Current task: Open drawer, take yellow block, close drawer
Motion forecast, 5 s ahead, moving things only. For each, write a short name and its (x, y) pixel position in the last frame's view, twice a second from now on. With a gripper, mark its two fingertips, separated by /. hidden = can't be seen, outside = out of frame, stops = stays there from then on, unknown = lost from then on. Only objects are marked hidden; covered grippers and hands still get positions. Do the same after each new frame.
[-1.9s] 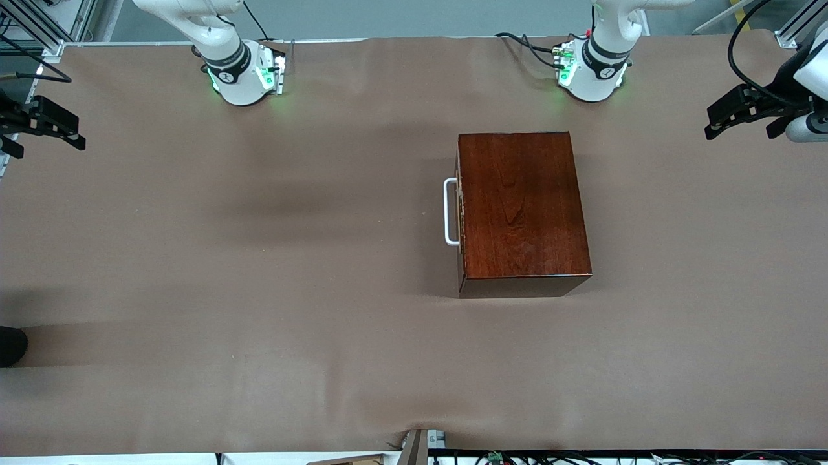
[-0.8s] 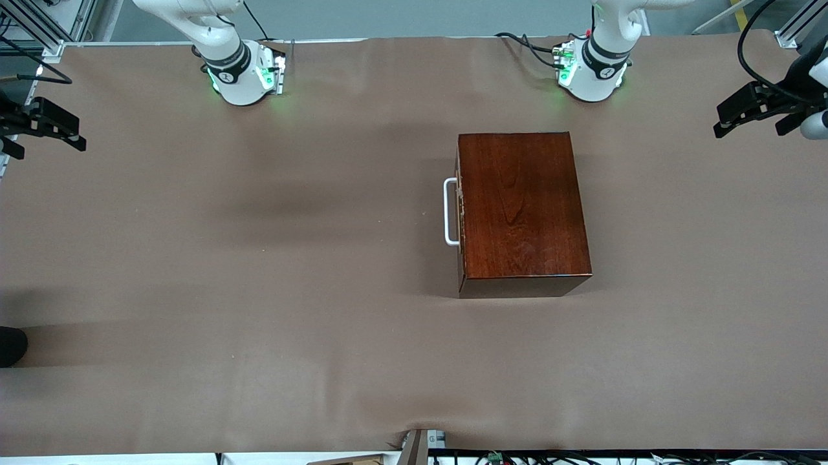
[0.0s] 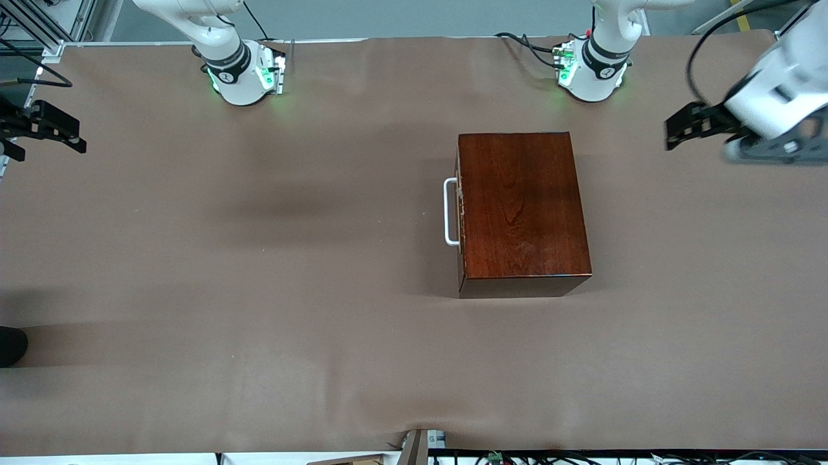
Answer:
wooden drawer with white handle: (510, 213) (510, 213) (510, 213) (510, 213) (510, 213) (510, 213) (510, 213) (509, 213) (503, 213) (487, 213) (473, 213)
robot's left gripper: (667, 147)/(722, 149) (579, 175)/(630, 187) (481, 191)/(528, 197) (424, 213)/(467, 211) (407, 217)/(445, 211) (411, 222)/(447, 217) (418, 222)/(453, 217) (415, 223)/(449, 219) (409, 225)/(443, 219) (392, 231)/(426, 221) (372, 233)/(407, 221)
robot's right gripper: (26, 156)/(83, 148) (24, 159)/(81, 152) (24, 160)/(81, 153) (30, 172)/(85, 165) (30, 177)/(85, 171) stops

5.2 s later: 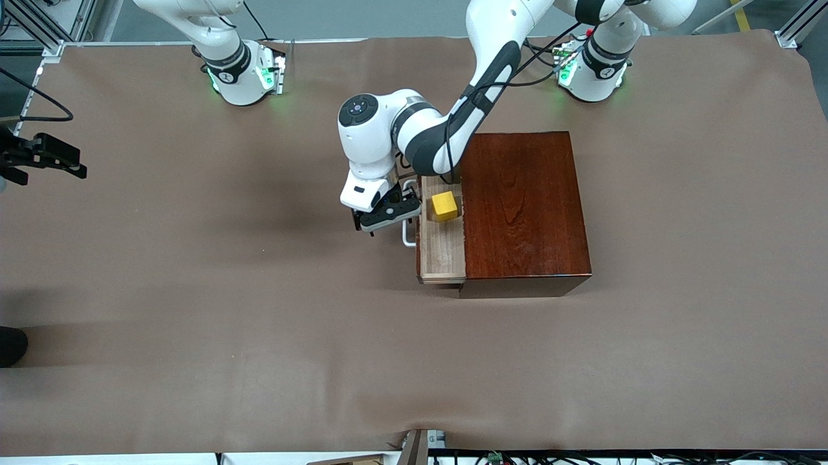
robot's left gripper: (372, 233)/(406, 221) (364, 232)/(399, 221) (363, 231)/(398, 220) (363, 229)/(398, 218) (363, 219)/(398, 208) (348, 194)/(384, 183) (398, 174)/(443, 161) (507, 155)/(559, 136) (629, 174)/(690, 160) (721, 183)/(781, 171) (720, 170)/(779, 166)
robot's right gripper: (28, 180)/(83, 173) (28, 180)/(83, 174) (31, 181)/(86, 176) (55, 192)/(108, 188) (82, 195)/(131, 195) (84, 194)/(132, 195) (130, 185)/(172, 196) (197, 170)/(236, 189) (276, 166)/(309, 193) (330, 165)/(354, 198) (387, 168)/(404, 203)

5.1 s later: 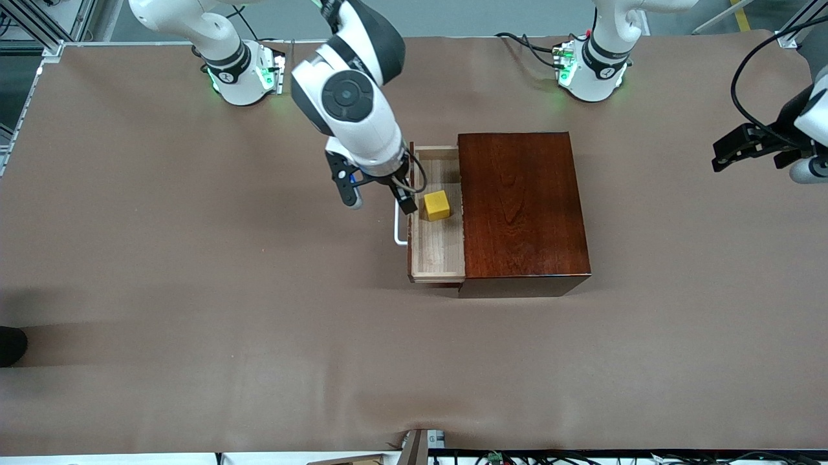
yellow block: (436, 205) (436, 205) (436, 205) (437, 206) (438, 206) (436, 208) (422, 214) (395, 225) (341, 239) (266, 251) (227, 261)
robot's left gripper: (717, 167)/(775, 164) (724, 156)/(782, 153) (716, 155)/(774, 153) (701, 155)/(760, 154) (698, 155)/(757, 154) (697, 162)/(756, 162) (697, 164)/(756, 163) (697, 164)/(755, 163) (678, 164)/(735, 166) (561, 173)/(613, 179) (432, 200)/(477, 197)
robot's right gripper: (394, 170)/(409, 205) (424, 179)/(435, 214) (428, 184)/(438, 218) (427, 190)/(437, 224) (427, 196)/(435, 221) (428, 202)/(433, 221) (413, 211)/(417, 232) (386, 219)/(391, 242) (334, 236)/(345, 257) (255, 250)/(273, 268) (212, 263)/(233, 275)

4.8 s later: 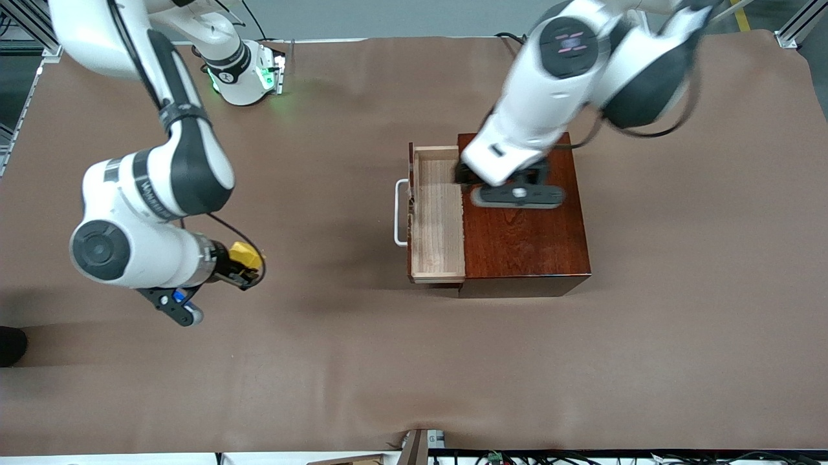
wooden drawer with white handle: (461, 213) (461, 213) (461, 213) (461, 213) (466, 213) (486, 213) (504, 213) stops
yellow block: (245, 257) (196, 268) (158, 263) (159, 256) (165, 254) (171, 252) stops
robot's left gripper: (465, 190)/(511, 191) (385, 219)/(425, 205) (355, 229)/(386, 208) (358, 233)/(382, 209) (371, 235)/(393, 209) (396, 239)/(414, 210) (424, 238)/(438, 206) (425, 238)/(440, 206) (420, 220)/(447, 189) (472, 210)/(510, 185) (559, 184)/(608, 170)
robot's right gripper: (232, 258)/(252, 272) (184, 273)/(205, 281) (148, 268)/(168, 270) (147, 264)/(167, 264) (156, 259)/(174, 259) (161, 257)/(179, 258) (159, 258)/(188, 259) (140, 258)/(172, 258) (109, 262)/(146, 260) (85, 245)/(126, 240) (59, 192)/(107, 183)

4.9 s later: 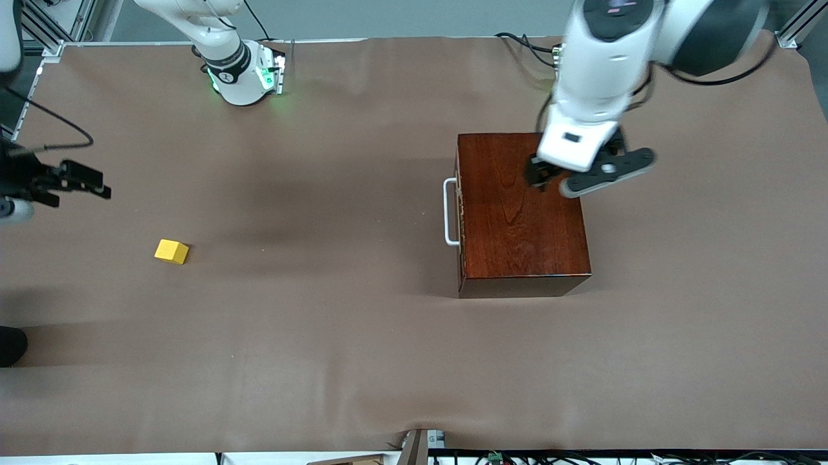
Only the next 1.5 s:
robot's left gripper: (540, 189)/(586, 172) (608, 167)/(659, 159) (673, 156)/(731, 149) (709, 157)/(770, 153)
robot's right gripper: (61, 203)/(108, 195) (52, 162)/(104, 152) (55, 159)/(111, 147) (26, 152)/(85, 143)

